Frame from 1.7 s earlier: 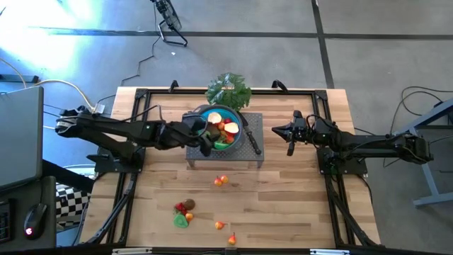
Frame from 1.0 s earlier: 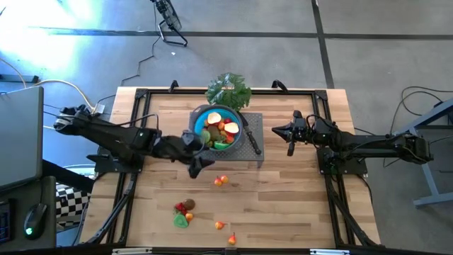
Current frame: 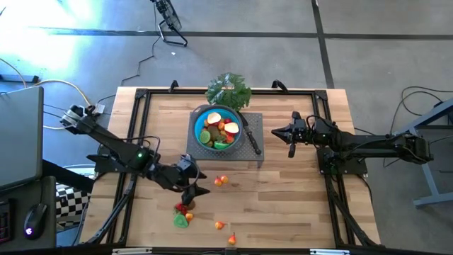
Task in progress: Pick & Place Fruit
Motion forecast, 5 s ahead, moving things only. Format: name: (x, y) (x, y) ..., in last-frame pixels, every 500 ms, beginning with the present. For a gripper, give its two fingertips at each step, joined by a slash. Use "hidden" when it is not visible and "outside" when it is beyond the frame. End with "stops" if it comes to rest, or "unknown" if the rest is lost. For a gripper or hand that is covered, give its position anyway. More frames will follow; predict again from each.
robot's left gripper: (207, 177)/(210, 191) (206, 195)/(207, 209) (201, 199)/(203, 214) (194, 198)/(199, 211) (195, 199)/(200, 211) (196, 195)/(203, 206) (198, 204)/(204, 217) (176, 191)/(185, 204) (183, 196)/(190, 210) (193, 205)/(199, 221) (195, 207)/(200, 222)

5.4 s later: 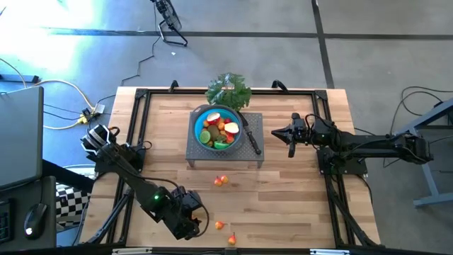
robot's left gripper: (196, 206)/(201, 221) (197, 207)/(202, 222) (197, 203)/(203, 217) (189, 194)/(195, 208) (186, 198)/(193, 212) (181, 192)/(187, 206) (182, 193)/(188, 207) (184, 196)/(191, 209) (187, 197)/(194, 210) (188, 198)/(194, 210) (190, 200)/(195, 210)

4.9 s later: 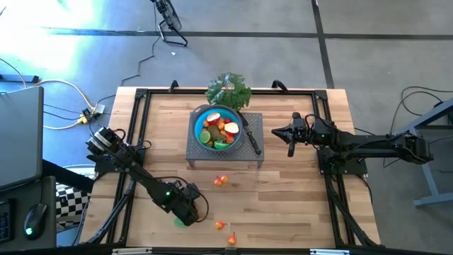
brown kiwi: (189, 204) (189, 204) (195, 205) (211, 192) (223, 160) hidden hidden hidden hidden hidden hidden
robot's left gripper: (190, 200)/(195, 209) (190, 201)/(195, 210) (195, 200)/(199, 210) (210, 185)/(212, 197) (223, 155)/(226, 167) (219, 120)/(224, 129) (217, 120)/(224, 129) (215, 123)/(222, 132) (214, 123)/(223, 133) (219, 120)/(225, 128) (221, 124)/(223, 127)

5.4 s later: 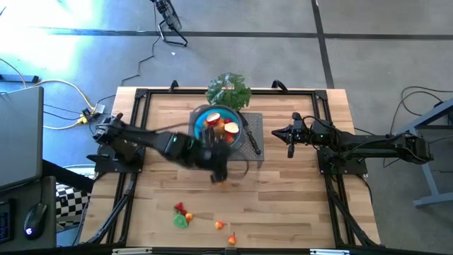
robot's left gripper: (226, 150)/(227, 151) (222, 171)/(222, 171) (213, 186)/(213, 186) (186, 184)/(186, 184) (174, 182)/(174, 182) stops
robot's right gripper: (272, 132)/(272, 132) (271, 132)/(271, 132) (271, 137)/(271, 137) (272, 134)/(272, 134) (253, 148)/(253, 148) (227, 180)/(227, 180) (219, 210)/(219, 210) (216, 225)/(216, 224) (217, 233)/(215, 219) stops

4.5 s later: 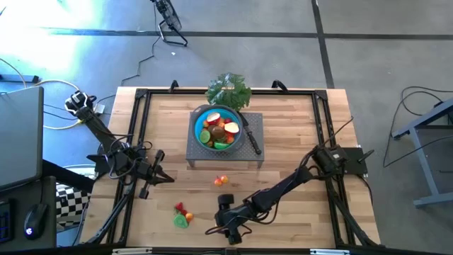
red-yellow cherry: hidden hidden hidden hidden (214, 200) (219, 147) (227, 111) (226, 116) stops
robot's right gripper: (218, 232)/(215, 218) (220, 231)/(217, 218) (219, 230)/(217, 222) (218, 233)/(216, 226) (213, 206)/(212, 199) (218, 153)/(219, 146) (224, 115)/(227, 110) (225, 119)/(227, 114) (224, 119)/(228, 110) (232, 148)/(232, 143) (240, 183)/(239, 181)

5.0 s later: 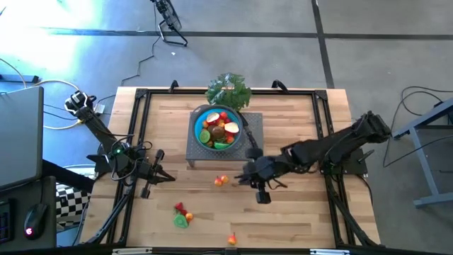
robot's right gripper: (240, 183)/(239, 181) (240, 184)/(240, 184) (239, 179)/(239, 179) (239, 175)/(239, 175) (234, 192)/(234, 192) (227, 206)/(227, 206) (229, 230)/(229, 230) (236, 234)/(236, 234) (230, 235)/(240, 232) (224, 241)/(239, 238) (226, 242)/(240, 240)

